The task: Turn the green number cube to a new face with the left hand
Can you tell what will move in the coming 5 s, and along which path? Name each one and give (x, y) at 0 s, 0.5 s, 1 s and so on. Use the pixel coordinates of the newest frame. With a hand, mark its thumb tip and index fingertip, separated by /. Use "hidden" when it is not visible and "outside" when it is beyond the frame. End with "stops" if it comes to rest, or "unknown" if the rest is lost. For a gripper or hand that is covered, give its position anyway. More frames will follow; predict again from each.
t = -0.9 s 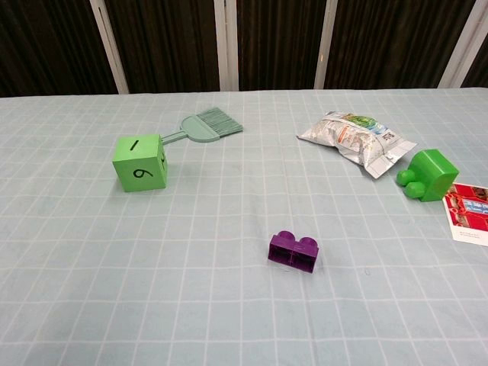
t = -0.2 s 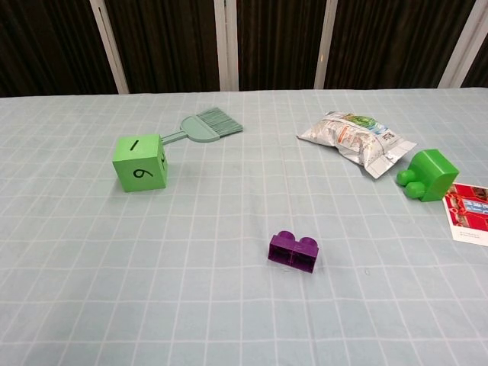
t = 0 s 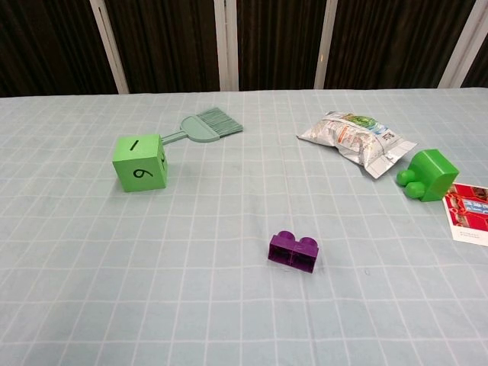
green number cube: (141, 162) (141, 162) (141, 162) (141, 162) (141, 162) (142, 163) (150, 163) (165, 163) (176, 161) (184, 157) (189, 151)
left robot hand: outside outside (0, 128)/(9, 121) (28, 149)/(56, 142) (61, 170)/(90, 163) (86, 173)/(113, 165) (102, 180)/(129, 172) (126, 181)/(155, 171) (156, 177)/(181, 168) (174, 165)/(197, 156) (186, 156)/(205, 148)

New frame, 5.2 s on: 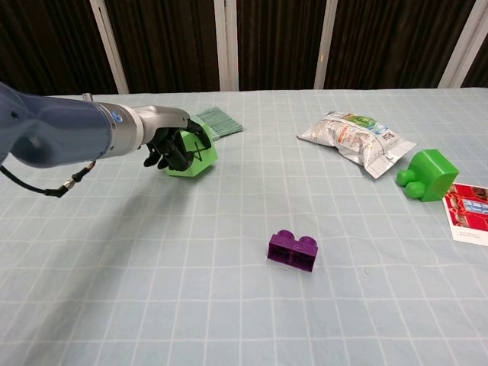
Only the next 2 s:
left robot hand: (191, 156)/(209, 147) (205, 153)/(218, 143) (231, 142)/(242, 129) (176, 88)/(188, 50) outside

